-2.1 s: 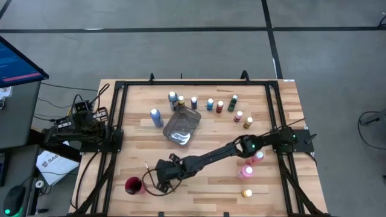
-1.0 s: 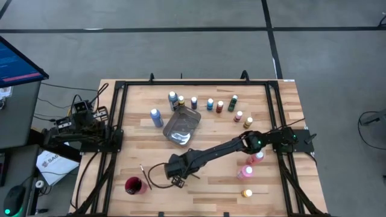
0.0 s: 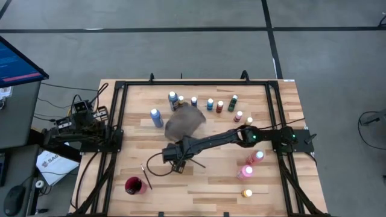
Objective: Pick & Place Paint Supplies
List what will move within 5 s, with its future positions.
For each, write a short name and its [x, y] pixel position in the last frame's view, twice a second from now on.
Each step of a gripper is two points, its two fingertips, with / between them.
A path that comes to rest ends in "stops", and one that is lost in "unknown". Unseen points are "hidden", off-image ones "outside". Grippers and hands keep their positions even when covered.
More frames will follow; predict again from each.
translucent gray plastic bin: [185, 124] [202, 139] [205, 140] stops
dark paintbrush: [194, 161] [190, 164] [180, 171] [142, 174] [134, 178] [136, 182] stops
robot's right gripper: [181, 159]/[184, 152] [183, 158]/[184, 158] [166, 161]/[166, 161] [129, 166]/[129, 166] [125, 168]/[125, 168] [128, 176]/[128, 176] [132, 182]/[132, 175] [176, 148]/[179, 140] [195, 143]/[198, 134] [196, 142]/[198, 136] [197, 141]/[197, 141]

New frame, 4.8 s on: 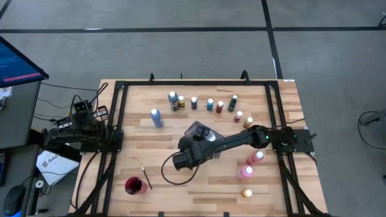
translucent gray plastic bin: [204, 139] [210, 143] [208, 144] [208, 143] [208, 142] [209, 142] [209, 143] [200, 149] [185, 142] [189, 139] [192, 135]
robot's right gripper: [196, 140]/[196, 139] [198, 139]/[198, 139] [199, 149]/[200, 144] [197, 149]/[199, 141] [199, 148]/[201, 139] [201, 147]/[204, 136] [209, 141]/[211, 135] [205, 138]/[205, 138] [191, 126]/[191, 126] [190, 123]/[190, 123] [187, 123]/[187, 116]

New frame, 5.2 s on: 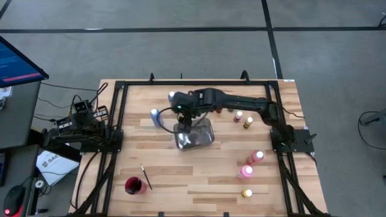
robot's left gripper: [76, 115]/[76, 115] [85, 115]/[85, 115] [116, 115]/[116, 115] [136, 106]/[136, 106] [140, 100]/[139, 100] [159, 117]/[159, 117] [144, 132]/[144, 132] [141, 146]/[143, 147] [137, 156]/[145, 156] [137, 159]/[144, 159] [138, 161]/[145, 161]
robot's right gripper: [180, 120]/[183, 112] [174, 139]/[176, 130] [193, 150]/[193, 141] [217, 159]/[218, 151] [239, 165]/[241, 157] [247, 166]/[249, 158] stops

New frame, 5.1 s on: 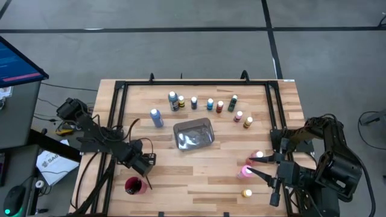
paintbrush with silver ferrule: [147, 177] [147, 177] [146, 177] [149, 173] [150, 166] [151, 158] [139, 167] [130, 176] [130, 176] [132, 178] [134, 182]
robot's left gripper: [138, 162]/[145, 162] [138, 165]/[145, 165] [140, 164]/[142, 164] [147, 160]/[147, 160] [152, 149]/[152, 149] [156, 138]/[156, 138] [138, 154]/[138, 154] [122, 172]/[122, 172] [124, 168]/[124, 168] [125, 170]/[124, 171] [126, 170]/[125, 173]
robot's right gripper: [247, 167]/[249, 159] [247, 169]/[249, 161] [247, 169]/[249, 161] [247, 170]/[249, 162] [247, 170]/[249, 162] [242, 162]/[244, 154] [236, 153]/[239, 147] [230, 142]/[233, 136] [227, 136]/[231, 131] stops

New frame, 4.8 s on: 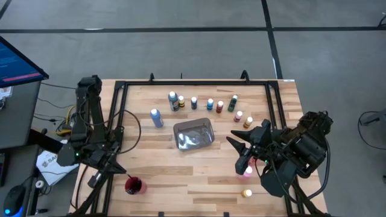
robot's left gripper: [125, 172]/[125, 172] [130, 157]/[127, 164] [128, 117]/[126, 124] [121, 102]/[118, 109] [132, 117]/[128, 123] [154, 104]/[156, 108] [153, 102]/[158, 108] [153, 102]/[159, 109] [155, 106]/[161, 112] [156, 109]/[159, 111] [161, 105]/[164, 107]
robot's right gripper: [227, 136]/[231, 131] [226, 136]/[230, 130] [227, 121]/[231, 115] [270, 88]/[271, 86] [279, 98]/[279, 97] [281, 93]/[281, 93] [280, 89]/[280, 88] stops

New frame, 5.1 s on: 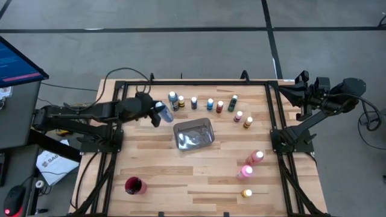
large blue paint bottle: [164, 112] [177, 114] [180, 123] [180, 127] stops
robot's left gripper: [162, 102]/[165, 104] [175, 104]/[177, 107] [182, 115]/[183, 118] [182, 118]/[184, 121] [182, 119]/[184, 122] [181, 118]/[183, 121] [180, 118]/[182, 121] [179, 116]/[183, 122] [170, 99]/[176, 107] [167, 86]/[173, 93] [172, 89]/[176, 97]

